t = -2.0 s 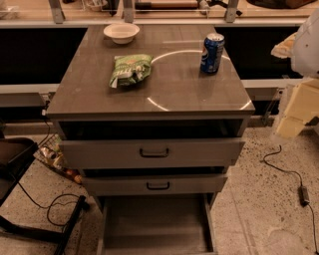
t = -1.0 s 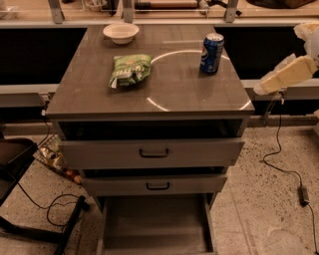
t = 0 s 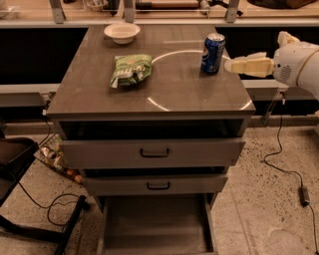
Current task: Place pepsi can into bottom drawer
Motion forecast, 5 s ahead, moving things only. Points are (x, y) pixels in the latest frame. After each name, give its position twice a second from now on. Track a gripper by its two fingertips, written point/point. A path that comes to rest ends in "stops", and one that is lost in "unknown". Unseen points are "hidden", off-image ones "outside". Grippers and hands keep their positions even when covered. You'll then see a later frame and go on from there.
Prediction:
blue pepsi can: (212, 53) (212, 53) (212, 53) (212, 53) (212, 53) (212, 53) (212, 53) (211, 53) (207, 54) (205, 53) (218, 49)
robot gripper: (226, 66)/(282, 34) (220, 64)/(273, 35) (215, 62)/(263, 39) (210, 60)/(254, 42) (205, 60)/(248, 40) (199, 60)/(241, 41) (198, 58)/(228, 43) (200, 54)/(215, 45) (198, 54)/(210, 46) (197, 53)/(208, 45) (209, 49)/(221, 40)

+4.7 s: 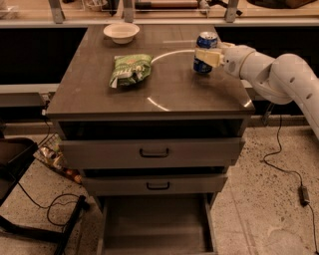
blue pepsi can: (205, 52) (225, 47) (248, 52) (271, 72) (290, 99) (300, 123) (298, 144) (295, 158) (291, 172) (284, 205) (261, 235)
robot gripper: (196, 52)/(207, 44) (215, 47)/(228, 38) (239, 53)/(251, 41) (263, 76)/(277, 61) (283, 104)/(297, 87) (295, 130)/(307, 112) (293, 150)/(302, 134) (291, 166)/(299, 147) (290, 181)/(296, 160) (282, 215)/(288, 191) (260, 246)/(264, 218)

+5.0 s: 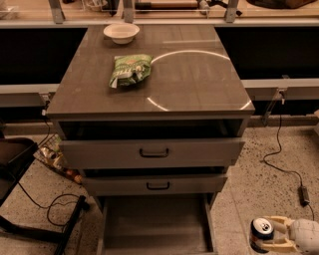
blue pepsi can: (261, 235) (251, 234) (230, 237) (216, 238) (202, 240) (190, 238) (180, 228) (165, 224) (154, 225) (150, 224) (145, 224)
robot gripper: (260, 246)/(264, 218) (249, 245)/(253, 218) (227, 246)/(231, 222) (213, 248)/(217, 225) (199, 249)/(203, 227) (187, 247)/(191, 226) (176, 236)/(180, 216) (161, 232)/(165, 212) (150, 232)/(154, 213) (147, 232)/(150, 213) (141, 231)/(145, 213)

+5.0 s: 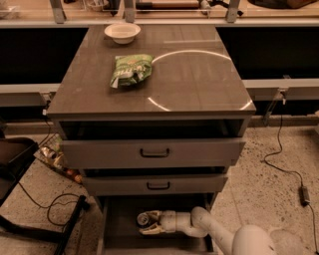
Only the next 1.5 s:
blue pepsi can: (145, 224) (141, 224) (139, 225) (138, 225)
robot gripper: (141, 231)/(145, 213) (137, 232)/(141, 215) (135, 232)/(139, 215) (134, 233)/(138, 216)

